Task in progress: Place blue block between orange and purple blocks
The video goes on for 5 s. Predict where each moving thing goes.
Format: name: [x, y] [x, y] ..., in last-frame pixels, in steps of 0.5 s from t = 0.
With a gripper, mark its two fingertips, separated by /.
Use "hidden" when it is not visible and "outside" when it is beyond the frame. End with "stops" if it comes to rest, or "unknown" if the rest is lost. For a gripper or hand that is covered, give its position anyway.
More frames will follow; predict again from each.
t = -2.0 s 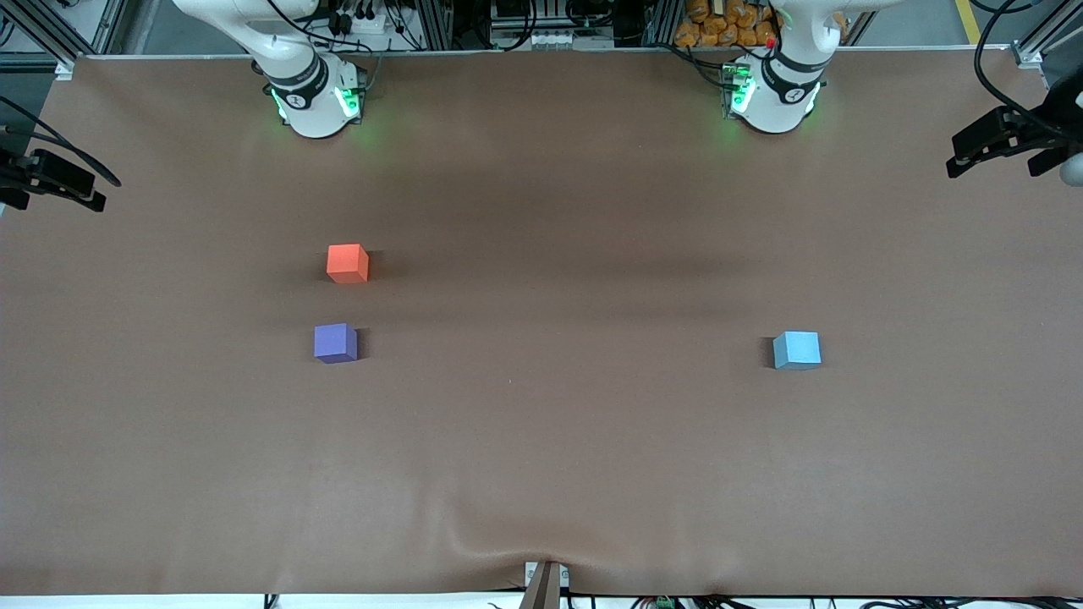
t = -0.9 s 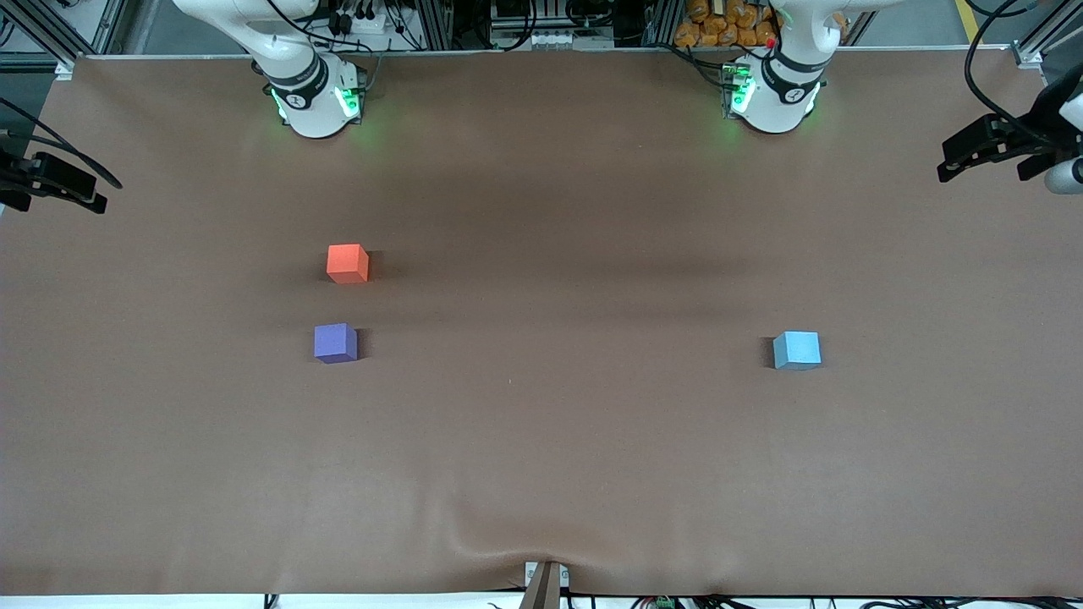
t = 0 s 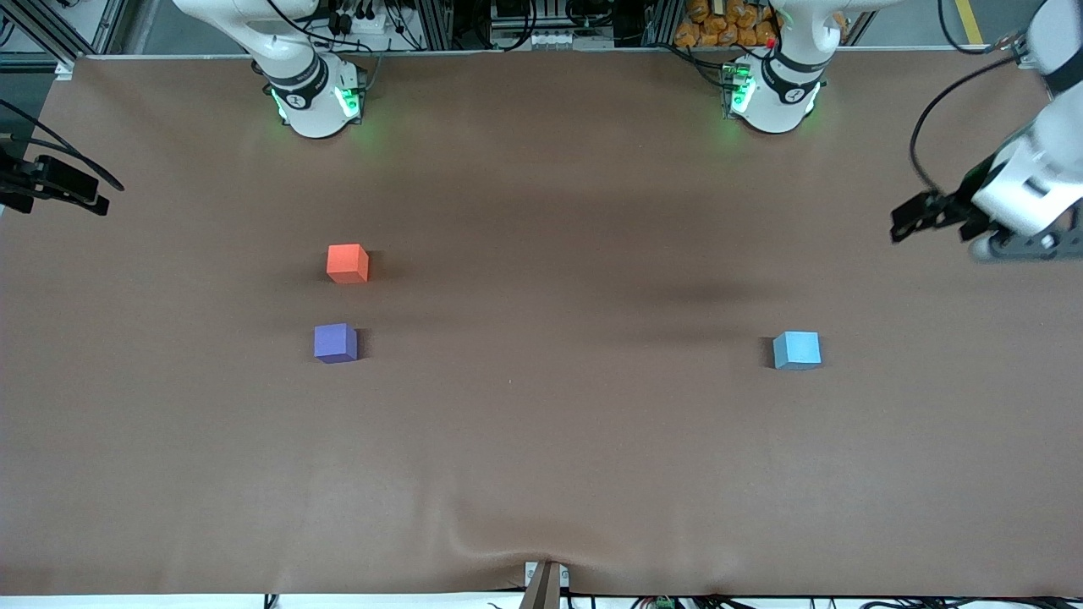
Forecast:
light blue block: [797, 350] [797, 350] [797, 350] [797, 350] [796, 350] [760, 344] [656, 326] [551, 308] [488, 291] [477, 294] [477, 296]
robot's left gripper: [897, 237]/[960, 234] [834, 298]/[885, 297] [801, 322]/[848, 321] [792, 335]/[836, 334] [785, 343]/[829, 343] [774, 347]/[803, 348] [693, 338]/[721, 346] [534, 299]/[561, 313] [470, 269]/[492, 286] [470, 265]/[505, 292] [635, 313]/[687, 332]
robot's right gripper: [33, 207]/[103, 209] [36, 208]/[105, 210] [39, 209]/[108, 211] [40, 209]/[109, 211] [41, 209]/[110, 211] [42, 209]/[110, 211] [45, 210]/[114, 212] [123, 250]/[189, 244] [269, 293]/[327, 277] [357, 319]/[405, 300] [385, 308]/[433, 292]

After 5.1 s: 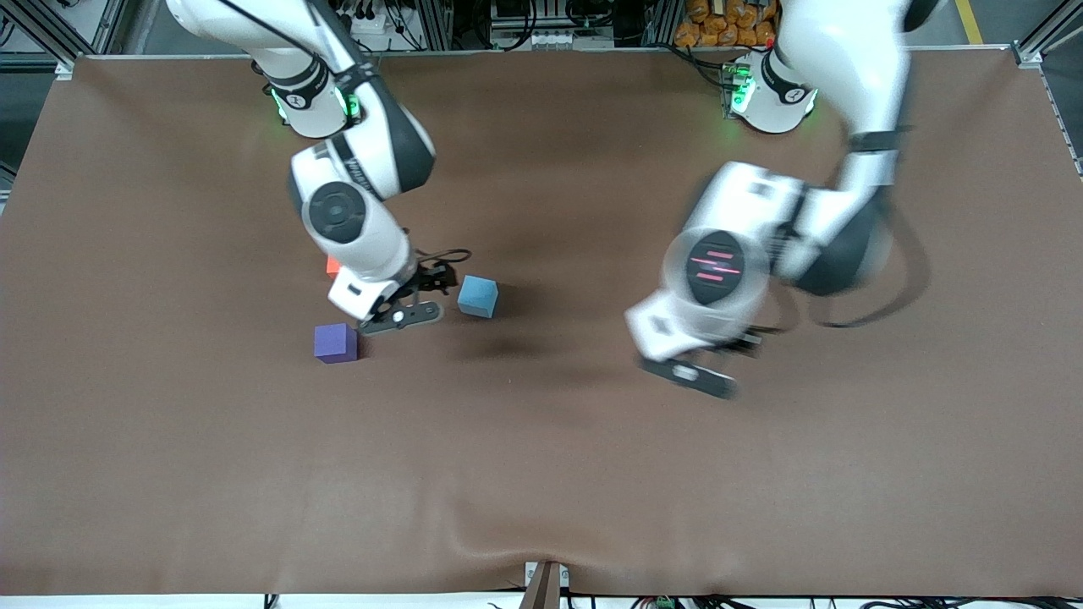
light blue block: [477, 296] [477, 296] [477, 296] [442, 300] [405, 304] [368, 307] [326, 302] [328, 300] [337, 299] stops
robot's left gripper: [679, 328]/[735, 347] [879, 316]/[956, 322] [963, 268]/[1041, 266] [970, 215]/[1044, 212] [964, 196]/[1036, 190] [952, 198]/[1024, 194] [932, 198]/[1004, 194] stops
robot's right gripper: [397, 300]/[445, 290] [459, 281]/[504, 285] [456, 291]/[499, 297] [457, 298]/[487, 303] [434, 305]/[463, 310] [362, 301]/[392, 304] [297, 303]/[327, 304] [312, 296]/[341, 295] [319, 299]/[348, 299] stops

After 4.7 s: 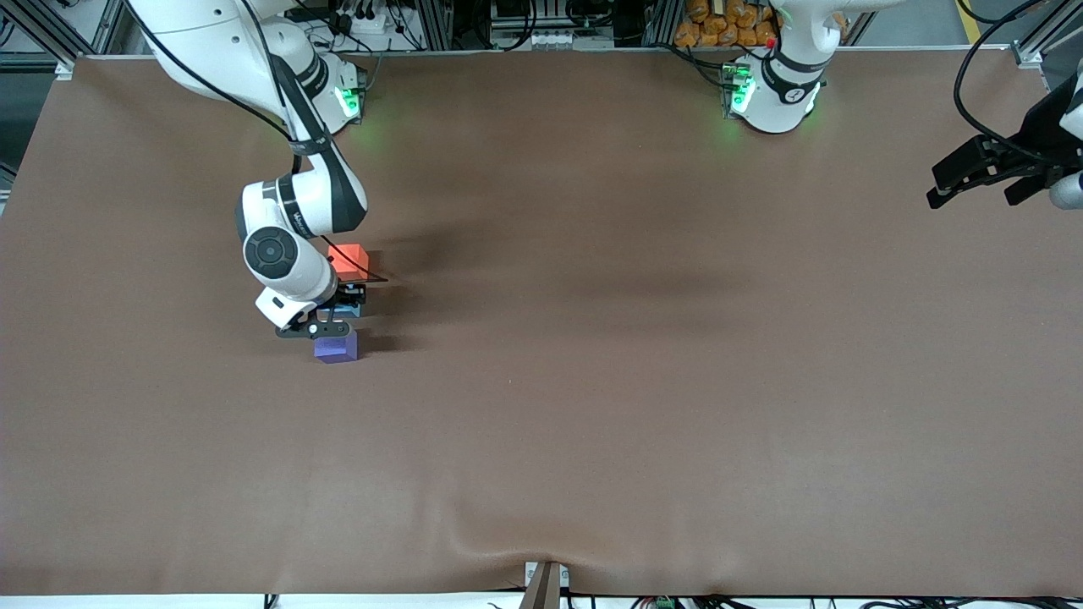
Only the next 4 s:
robot's right gripper: [325, 304]/[353, 303] [326, 303]/[354, 303] [311, 302]/[356, 301] [198, 299]/[251, 300] [85, 245]/[147, 244] [20, 205]/[91, 206] [21, 196]/[93, 197] stops

